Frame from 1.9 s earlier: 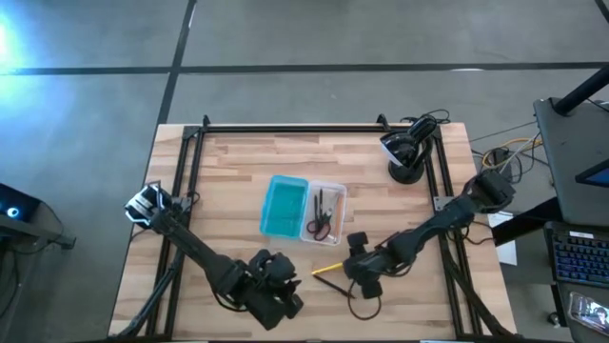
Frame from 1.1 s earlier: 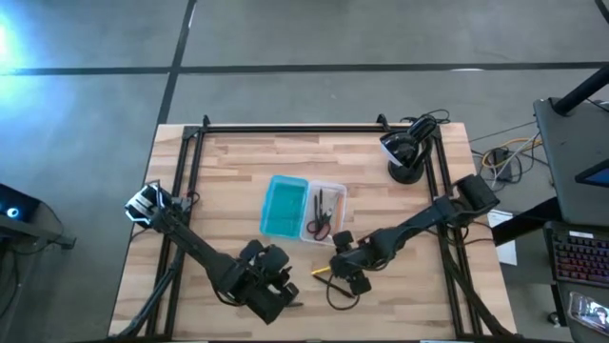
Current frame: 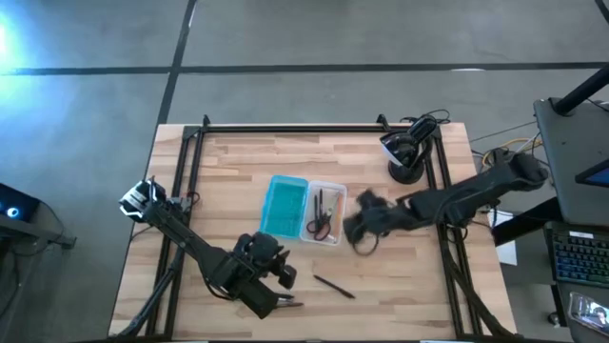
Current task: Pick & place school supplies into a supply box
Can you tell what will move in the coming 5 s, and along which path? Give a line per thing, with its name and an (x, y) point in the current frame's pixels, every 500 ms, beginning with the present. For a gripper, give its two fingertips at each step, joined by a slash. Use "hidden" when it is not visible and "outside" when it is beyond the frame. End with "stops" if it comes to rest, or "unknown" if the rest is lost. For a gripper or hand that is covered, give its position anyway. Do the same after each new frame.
green highlighter: hidden hidden hidden hidden (253, 300) (253, 301) (252, 301) (270, 275) (319, 218) (328, 211) (327, 212)
lavender pen: (272, 299) (272, 299) (272, 299) (272, 299) (272, 299) (272, 299) (273, 293) (274, 284) stops
dark ballpoint pen: (272, 294) (272, 294) (272, 294) (272, 294) (272, 294) (272, 294) (274, 289) (278, 281) stops
robot's left gripper: (284, 247)/(289, 250) (284, 247)/(289, 249) (283, 251)/(287, 254) (269, 289)/(271, 294) (243, 300)/(243, 306) (240, 301)/(240, 307) (237, 295)/(237, 296) (259, 295)/(259, 295) (326, 224)/(326, 224) (315, 216)/(319, 216) (320, 229)/(324, 234)
robot's right gripper: (345, 223)/(345, 223) (334, 218)/(334, 218) (327, 221)/(333, 219) (360, 248)/(363, 236) (363, 253)/(365, 241) (361, 252)/(365, 240) (362, 251)/(365, 240) (363, 224)/(372, 218) (373, 222)/(381, 216) (382, 228)/(389, 221) (358, 267)/(361, 256)

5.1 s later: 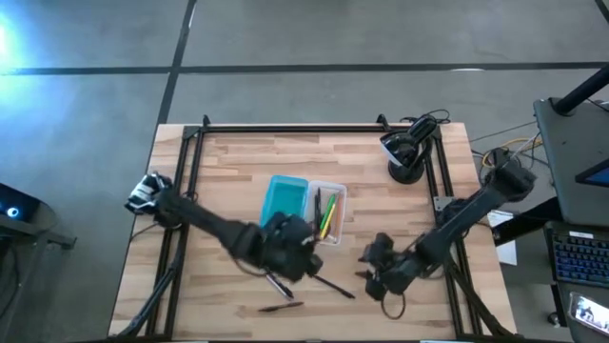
black pen: (334, 287) (334, 287) (338, 281) hidden hidden (339, 219) stops
dark brown pen: (281, 307) (281, 307) (281, 307) (281, 307) (281, 307) (281, 307) (282, 306) (283, 306) hidden (309, 213) (309, 213)
robot's left gripper: (314, 232)/(319, 237) (283, 258)/(287, 264) (263, 249)/(267, 255) (247, 248)/(251, 253) (250, 262)/(253, 268) (257, 304)/(256, 311) (278, 304)/(278, 311) (282, 305)/(282, 306) (320, 275)/(320, 275) (322, 208)/(323, 208) (313, 229)/(315, 234)
robot's right gripper: (356, 272)/(359, 261) (338, 290)/(343, 279) (338, 279)/(340, 276) (329, 248)/(329, 248) (324, 213)/(329, 212) (328, 255)/(335, 244) (343, 259)/(350, 247) (369, 253)/(375, 242) (382, 238)/(385, 230) (379, 236)/(382, 228) (359, 250)/(361, 240)

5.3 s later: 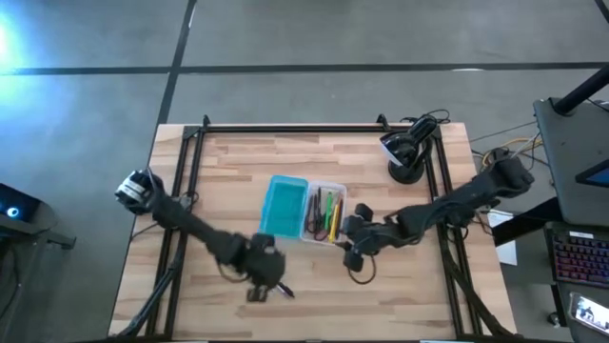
lavender pen: (274, 283) (274, 283) (274, 283) (274, 282) (277, 280) (281, 277) (296, 274) hidden hidden (324, 216) (324, 216)
dark ballpoint pen: (278, 281) (278, 281) (281, 279) (281, 279) (283, 277) (287, 274) stops
robot's left gripper: (275, 270)/(274, 276) (273, 282)/(271, 288) (274, 281)/(272, 286) (278, 279)/(276, 284) (276, 277)/(274, 282) (275, 278)/(275, 279) (292, 285)/(292, 286) (326, 205)/(326, 204) (322, 208)/(326, 207) (296, 271)/(294, 277) (289, 266)/(287, 272)
robot's right gripper: (336, 243)/(339, 233) (327, 247)/(330, 237) (330, 246)/(334, 236) (330, 245)/(334, 236) (333, 245)/(336, 236) (335, 242)/(339, 233) (362, 202)/(370, 197) (379, 196)/(387, 192) (379, 199)/(387, 194) (376, 213)/(381, 205) (366, 227)/(372, 218)

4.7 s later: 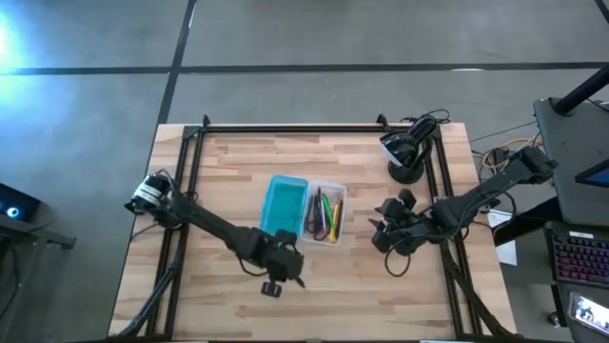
dark ballpoint pen: (289, 271) (289, 271) (289, 271) (292, 266) (302, 244) (313, 219) (318, 210) stops
robot's left gripper: (292, 269)/(290, 275) (290, 264)/(287, 269) (286, 262)/(284, 268) (285, 265)/(285, 266) (315, 251)/(315, 252) (324, 215)/(326, 214) (300, 213)/(305, 215) (251, 198)/(256, 196) (243, 207)/(247, 205) (251, 204)/(255, 202) (258, 203)/(263, 202)
robot's right gripper: (370, 218)/(375, 210) (365, 227)/(371, 219) (365, 227)/(371, 219) (365, 226)/(371, 218) (369, 206)/(376, 201) (374, 203)/(381, 197) (375, 219)/(381, 212) (354, 227)/(360, 222) (346, 229)/(346, 229) (330, 224)/(331, 224) (324, 231)/(324, 230)

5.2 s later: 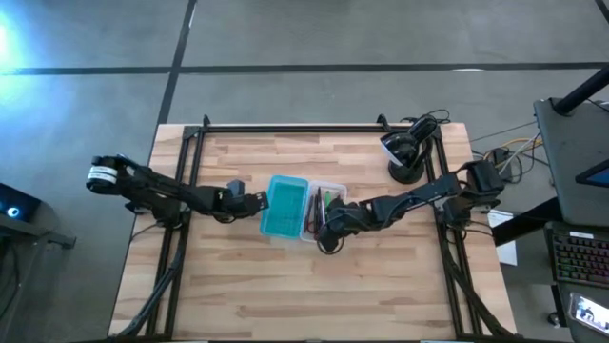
yellow pen: hidden hidden hidden hidden (352, 226) hidden (360, 226) (363, 228) stops
green highlighter: (328, 211) (338, 211) hidden hidden hidden hidden (354, 212) (356, 211) hidden hidden hidden
dark brown pen: (309, 213) (320, 214) (324, 214) (326, 214) (327, 214) (327, 214) (335, 215) hidden hidden hidden hidden
dark ballpoint pen: (319, 212) (328, 212) (331, 212) (333, 212) (334, 212) (334, 212) hidden hidden hidden hidden hidden
supply box with teal lid: (304, 210) (314, 210) (317, 210) (319, 210) (321, 210) (321, 210) (327, 210) (333, 209) (341, 209) (345, 209) (347, 209)
robot's left gripper: (256, 206)/(261, 205) (269, 203)/(274, 202) (281, 191)/(286, 191) (274, 197)/(279, 200) (271, 210)/(275, 212) (272, 207)/(276, 208) (283, 210)/(287, 212) (292, 203)/(296, 204) (308, 197)/(311, 198) (316, 195)/(319, 196) (318, 199)/(322, 200)
robot's right gripper: (326, 230)/(326, 230) (327, 228)/(327, 228) (332, 228)/(332, 228) (333, 228)/(333, 228) (332, 224)/(332, 224) (345, 216)/(345, 216) (346, 220)/(346, 220) stops

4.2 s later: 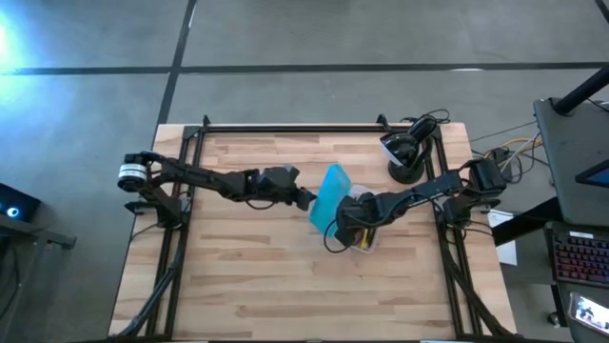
supply box with teal lid: (344, 209) (346, 209) (348, 209) (349, 210) (352, 210) (354, 210) stops
robot's left gripper: (312, 195)/(315, 196) (317, 196)/(320, 198) (322, 198)/(325, 199) (324, 201)/(327, 201) (328, 203)/(330, 203) stops
robot's right gripper: (348, 221)/(348, 221) (348, 221)/(348, 221) (349, 219)/(349, 219) (349, 218)/(349, 218) (349, 218)/(349, 218) (350, 218)/(350, 218) (356, 212)/(356, 212) (360, 214)/(360, 214) (362, 212)/(366, 207) (393, 212)/(399, 207) (401, 228)/(405, 223)

